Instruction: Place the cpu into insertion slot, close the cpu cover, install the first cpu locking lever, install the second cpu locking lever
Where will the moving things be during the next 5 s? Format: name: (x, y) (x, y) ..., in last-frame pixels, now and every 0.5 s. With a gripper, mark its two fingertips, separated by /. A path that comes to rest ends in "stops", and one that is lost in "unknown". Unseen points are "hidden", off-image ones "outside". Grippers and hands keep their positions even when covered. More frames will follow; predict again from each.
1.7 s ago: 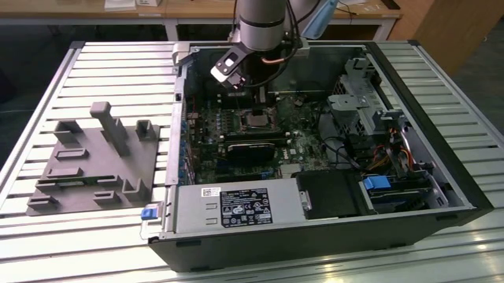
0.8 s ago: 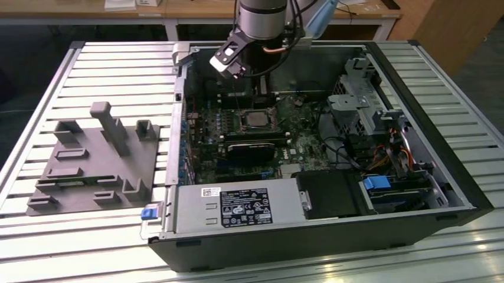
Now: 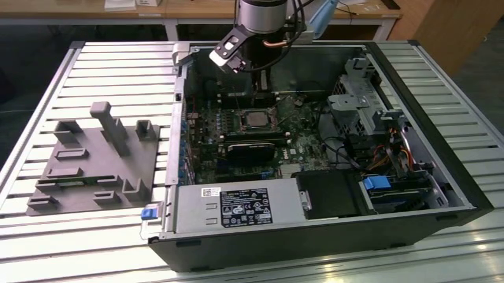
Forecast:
gripper: (260, 104)/(260, 104) (260, 104)/(260, 104) (259, 104)/(259, 104) (259, 103)/(259, 103) (260, 101)/(260, 101) (260, 100)/(260, 100) (260, 100)/(260, 100) (262, 100)/(262, 100) (264, 100)/(264, 100) (267, 100)/(267, 100) (270, 100)/(270, 100)

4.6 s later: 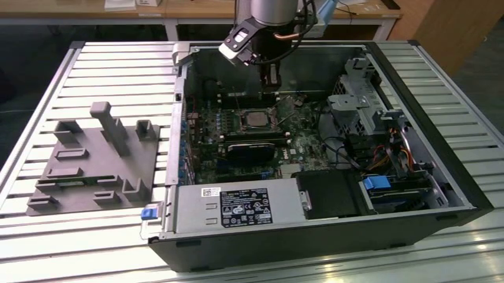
gripper: (268, 100)/(268, 100) (271, 100)/(271, 100) (274, 100)/(274, 100) (278, 100)/(278, 99) (283, 99)/(283, 99) (287, 99)/(287, 99) (292, 99)/(292, 99) (297, 99)/(297, 99) (302, 99)/(302, 99) stops

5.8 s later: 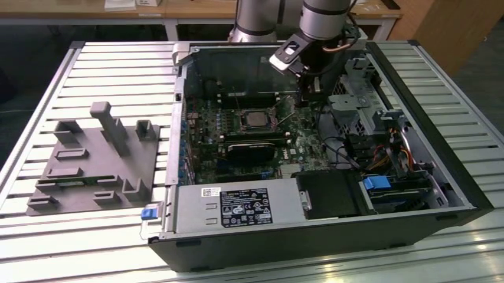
gripper: (303, 106)/(303, 106) (302, 109)/(302, 109) (302, 109)/(302, 109) (299, 109)/(299, 109) (295, 110)/(295, 109) (295, 110)/(295, 109) (294, 110)/(294, 110) (292, 110)/(292, 110) (290, 110)/(290, 110) (288, 110)/(288, 110) (285, 110)/(285, 110)

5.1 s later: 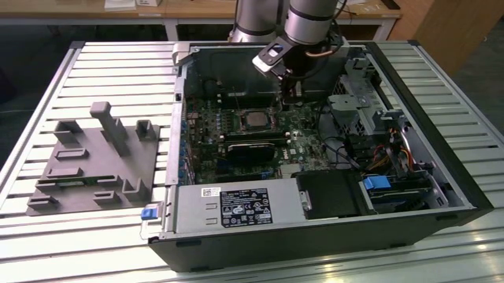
metal cpu locking lever: (278, 115) (276, 115) (274, 115) (272, 115) (270, 115) (268, 117) (266, 118) (264, 118) stops
gripper: (284, 110)/(284, 110) (281, 110)/(281, 110) (277, 110)/(277, 110) (273, 111)/(273, 110) (272, 111)/(272, 111) (271, 111)/(271, 111) (269, 111)/(269, 111) (265, 112)/(265, 112) stops

